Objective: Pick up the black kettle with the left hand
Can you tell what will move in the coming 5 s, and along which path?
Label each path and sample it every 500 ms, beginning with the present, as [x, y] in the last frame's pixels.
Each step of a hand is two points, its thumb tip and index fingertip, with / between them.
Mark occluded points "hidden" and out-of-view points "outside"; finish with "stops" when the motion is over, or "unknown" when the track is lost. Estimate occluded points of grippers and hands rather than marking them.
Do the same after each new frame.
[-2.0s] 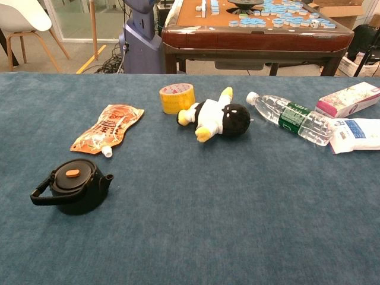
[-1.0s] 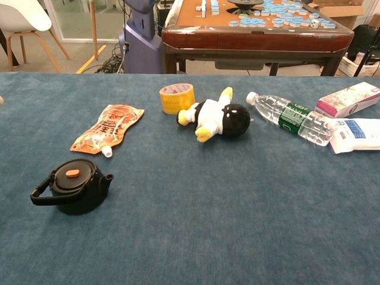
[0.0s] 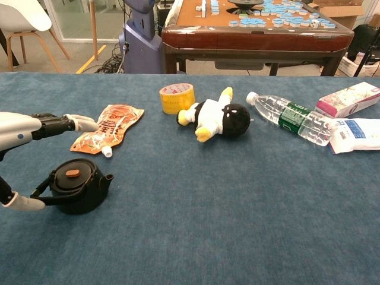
black kettle: [76, 187] [78, 183] [84, 166] [91, 155] [91, 156] [91, 156] [91, 156] [91, 156] [91, 156] [90, 157] [89, 159]
orange spouted pouch: [109, 129] [109, 129] [110, 128] [114, 123] stops
left robot hand: [43, 205]/[97, 127] [53, 200]/[100, 126] [53, 174]/[94, 108] [52, 155]/[87, 98] [41, 162]/[76, 121] [37, 179]/[69, 145] [43, 188]/[71, 158] [47, 189]/[74, 160] [52, 192]/[77, 162] [52, 194]/[71, 166] [53, 200]/[68, 174]

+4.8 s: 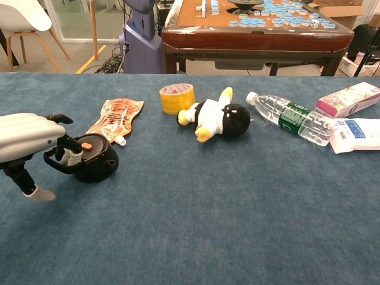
black kettle: [90, 159] [88, 160] [87, 161] [85, 164] [85, 164] [85, 171] [82, 177] [69, 187] [54, 173] [49, 160] [50, 152]
left robot hand: [53, 197]/[68, 170] [53, 205]/[66, 180] [56, 207]/[68, 183] [55, 207]/[67, 182] [53, 213]/[66, 188] [56, 213]/[56, 192] [60, 202]/[46, 177] [78, 183]/[41, 157] [75, 154]/[29, 132] [72, 131]/[22, 117] [70, 121]/[19, 111]

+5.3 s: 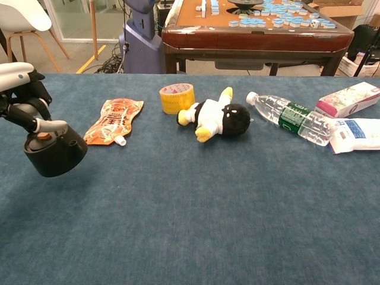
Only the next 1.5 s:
black kettle: [54, 146] [50, 144] [46, 145] [39, 143]
left robot hand: [65, 125]/[18, 109] [64, 125]/[16, 107] [62, 125]/[15, 107] [58, 122]/[12, 104]

